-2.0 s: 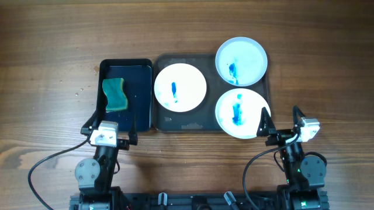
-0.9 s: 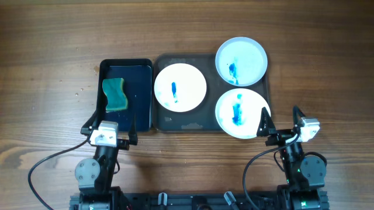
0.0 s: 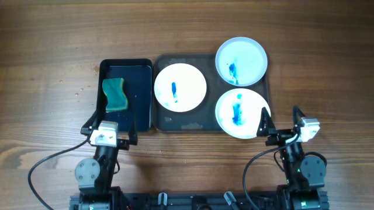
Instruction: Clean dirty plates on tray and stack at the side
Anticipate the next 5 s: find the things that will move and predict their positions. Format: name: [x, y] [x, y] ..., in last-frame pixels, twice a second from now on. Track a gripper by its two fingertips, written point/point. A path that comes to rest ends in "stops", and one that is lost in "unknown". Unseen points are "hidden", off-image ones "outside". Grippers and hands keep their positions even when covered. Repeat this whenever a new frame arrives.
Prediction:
robot's left gripper: [99, 109]/[132, 114] [99, 109]/[132, 114] [99, 109]/[132, 114] [99, 109]/[132, 114] [99, 109]/[132, 114] [105, 108]/[138, 115] [109, 107]/[139, 115] [107, 87]/[137, 90] [111, 84]/[140, 87] [99, 90]/[126, 81] [94, 91]/[121, 79]
robot's right gripper: [264, 108]/[293, 106] [264, 108]/[293, 106] [264, 108]/[293, 106] [264, 108]/[293, 106] [264, 108]/[293, 106] [260, 110]/[288, 106] [254, 98]/[283, 90] [247, 71]/[275, 66] [243, 52]/[268, 48] [211, 71]/[228, 71] [201, 87]/[209, 88]

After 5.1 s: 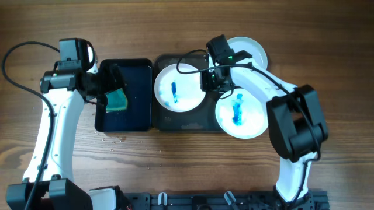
green sponge: [115, 94] [115, 94] [115, 94] [115, 94] [115, 94] [116, 95] [130, 86] [161, 76] [178, 82] [178, 82] [181, 86]
robot's left gripper: [94, 91]/[121, 79] [97, 93]/[124, 82] [106, 93]/[123, 89] [109, 95]/[125, 93] [106, 96]/[121, 92] [117, 97]/[118, 97] [123, 82]/[124, 82] [166, 70]/[166, 70] [181, 88]/[181, 88] [176, 79]/[176, 79] [183, 92]/[183, 92]

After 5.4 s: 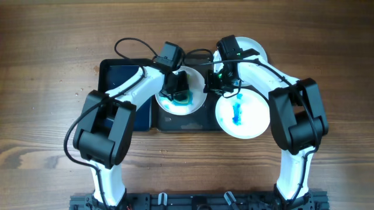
green sponge: [182, 89] [185, 93] [168, 86] [185, 88] [180, 93] [179, 86] [156, 80] [132, 73] [132, 73] [135, 74] [139, 74]
white plate: [181, 90] [179, 93] [179, 90] [179, 92] [180, 92] [180, 87] [183, 84] [186, 81] [202, 69] [219, 66] [236, 64]
robot's left gripper: [181, 90]/[181, 90] [189, 95]/[189, 95] [167, 90]/[167, 90] [187, 89]/[187, 89] [170, 96]/[170, 96] [181, 86]/[181, 86] [156, 73]/[156, 73] [131, 70]/[132, 70] [131, 70]/[132, 70] [132, 70]/[132, 70] [139, 71]/[139, 71]
robot's right gripper: [204, 92]/[204, 92] [203, 93]/[203, 93] [203, 92]/[203, 92] [203, 93]/[203, 93] [203, 92]/[203, 93] [203, 92]/[204, 92] [205, 92]/[205, 93] [214, 76]/[214, 76] [222, 67]/[222, 67] [214, 72]/[214, 72] [269, 64]/[269, 64]

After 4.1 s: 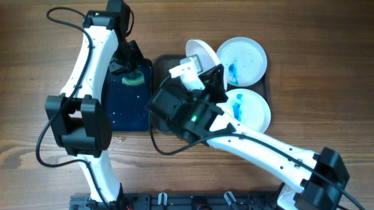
green sponge: [132, 73] [136, 74] [140, 74] [142, 73] [144, 73] [146, 73] [146, 73] [146, 73] [151, 74] [160, 78] [169, 88]
white plate: [206, 67] [222, 65] [243, 67] [280, 86] [295, 94] stops
white plate: [243, 113] [243, 113] [243, 113] [243, 113] [243, 113] [243, 114] [239, 115] [207, 107] [181, 99] [179, 95] [180, 94]
robot's left gripper: [131, 70]/[132, 70] [132, 71]/[132, 70] [141, 70]/[141, 70] [143, 70]/[143, 69] [145, 70]/[145, 70] [146, 70]/[146, 70] [146, 70]/[146, 70] [146, 70]/[146, 70] [149, 70]/[149, 70] [158, 73]/[159, 73] [172, 92]/[172, 92]
robot's right gripper: [220, 66]/[220, 66] [216, 73]/[216, 73] [290, 68]/[290, 68] [321, 102]/[322, 102] [300, 84]/[309, 92] [265, 121]/[272, 124] [265, 123]/[266, 123] [227, 107]/[227, 107] [199, 99]/[208, 101] [201, 96]/[201, 96] [204, 96]/[204, 97]

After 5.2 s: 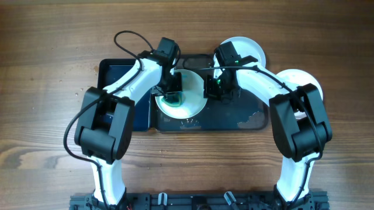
green sponge: [172, 92] [176, 98] [176, 98] [178, 94] [176, 89] [174, 103] [167, 92] [145, 73] stops
white plate: [181, 94] [179, 98] [178, 98] [178, 96] [178, 96] [178, 101] [176, 97] [183, 98] [200, 80] [225, 76] [249, 71]
robot's left gripper: [175, 94]/[175, 93] [179, 90]/[179, 90] [189, 98]/[190, 98] [166, 101]/[166, 101] [174, 89]/[175, 89] [176, 106]/[176, 106] [163, 93]/[163, 93] [143, 69]/[143, 69] stops
robot's right gripper: [204, 97]/[205, 97] [204, 96]/[205, 96] [203, 98]/[203, 98] [202, 98]/[202, 98] [202, 98]/[202, 98] [202, 98]/[202, 98] [201, 98]/[202, 98] [208, 99]/[209, 99] [228, 76]/[229, 76] [237, 68]/[238, 67] [240, 72]/[240, 72]

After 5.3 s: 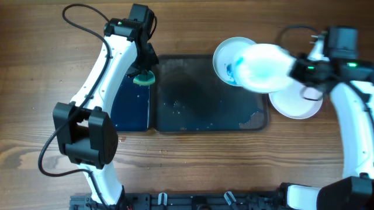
green sponge: [144, 73] [144, 73] [144, 73] [145, 73] [145, 73] [145, 73] [145, 73] [156, 77] [173, 83] [187, 89] [195, 94]
white plate: [264, 68] [281, 82] [295, 93] stops
pale bluish-white plate: [238, 61] [238, 61] [238, 61] [238, 61] [238, 62] [236, 64] [234, 67] [221, 75] [201, 86] [193, 90] [193, 90]
robot's left gripper: [142, 69]/[142, 69] [142, 69]/[142, 69] [142, 69]/[142, 69] [143, 69]/[143, 69] [143, 69]/[143, 69] [143, 69]/[143, 69] [143, 69]/[143, 69] [148, 68]/[148, 68] [178, 78]/[178, 78] [187, 91]/[188, 91] [185, 95]/[186, 95]
robot's right gripper: [296, 72]/[297, 72] [331, 105]/[331, 105] [302, 76]/[313, 83] [259, 58]/[271, 60] [260, 56]/[266, 56] [260, 52]/[264, 52] [259, 58]/[259, 58] [229, 94]/[229, 94] [216, 100]/[216, 100] stops

